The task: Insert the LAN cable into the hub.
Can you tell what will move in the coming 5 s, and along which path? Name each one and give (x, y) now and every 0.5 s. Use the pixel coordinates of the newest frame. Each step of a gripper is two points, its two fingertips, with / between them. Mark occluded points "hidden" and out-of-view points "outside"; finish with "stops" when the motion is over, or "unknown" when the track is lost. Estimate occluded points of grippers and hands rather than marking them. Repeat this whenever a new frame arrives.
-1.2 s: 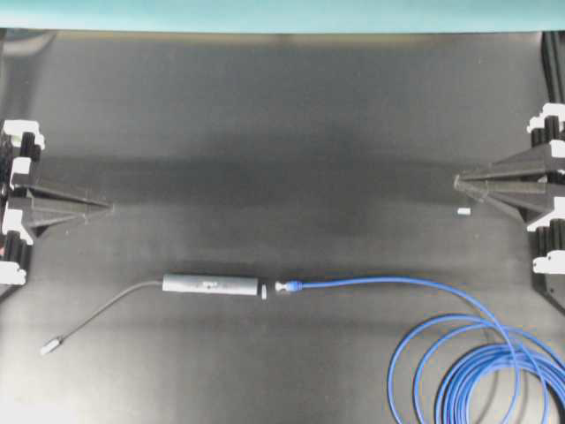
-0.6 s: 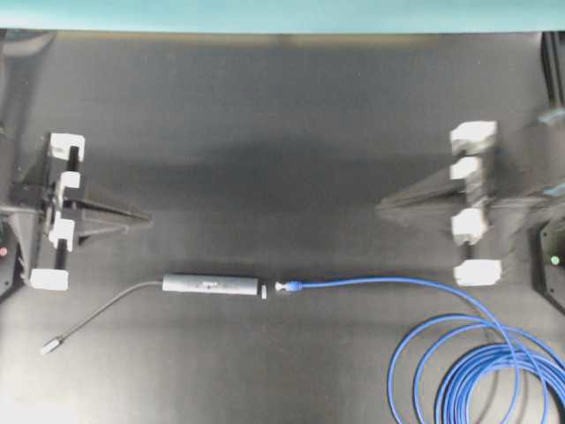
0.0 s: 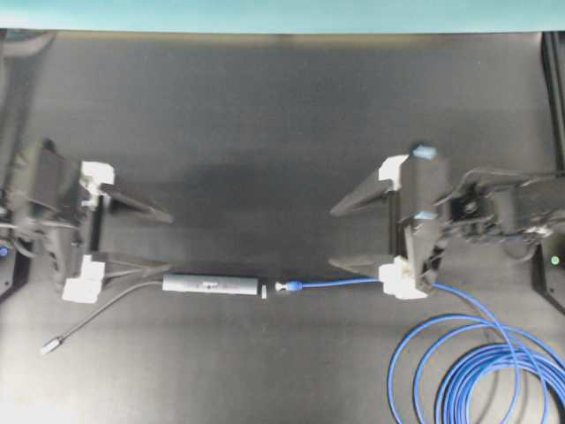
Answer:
silver USB hub: (210, 284) (210, 284) (210, 284) (214, 279) (211, 277) (207, 277) (205, 278) (210, 278) (219, 277) (224, 276) (229, 275)
robot's left gripper: (181, 208)/(175, 262) (212, 255)/(205, 303) (218, 259)/(213, 305) (222, 272)/(220, 291) (230, 266)/(228, 287) (224, 263)/(221, 284) (223, 263)/(221, 284) (223, 264)/(221, 285) (239, 264)/(237, 285) (244, 262)/(242, 284) (245, 261)/(243, 282)
robot's right gripper: (329, 264)/(329, 204) (319, 271)/(320, 212) (319, 274)/(320, 215) (319, 278)/(320, 219) (319, 293)/(318, 236) (307, 315)/(304, 261) (297, 311)/(295, 262) (295, 293)/(295, 279) (299, 289)/(298, 273) (300, 282)/(300, 266) (292, 281)/(291, 265)

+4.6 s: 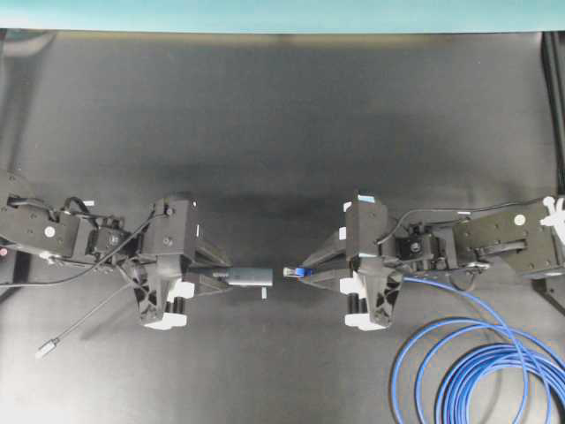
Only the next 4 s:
silver USB hub: (225, 276) (231, 275) (236, 275) (238, 275) (239, 273) (239, 271) (238, 269) (235, 271) (234, 272)
robot's left gripper: (243, 263)/(242, 284) (248, 260)/(246, 282) (257, 261)/(255, 282) (262, 260)/(261, 282) (263, 259)/(262, 280) (261, 257)/(260, 279) (258, 254)/(257, 275) (255, 253)/(254, 276) (250, 236)/(248, 287)
robot's right gripper: (300, 279)/(299, 264) (292, 283)/(291, 268) (293, 284)/(293, 269) (291, 285)/(290, 270) (287, 283)/(287, 267) (288, 284)/(288, 260) (305, 311)/(304, 254) (347, 310)/(345, 252) (364, 310)/(360, 251)

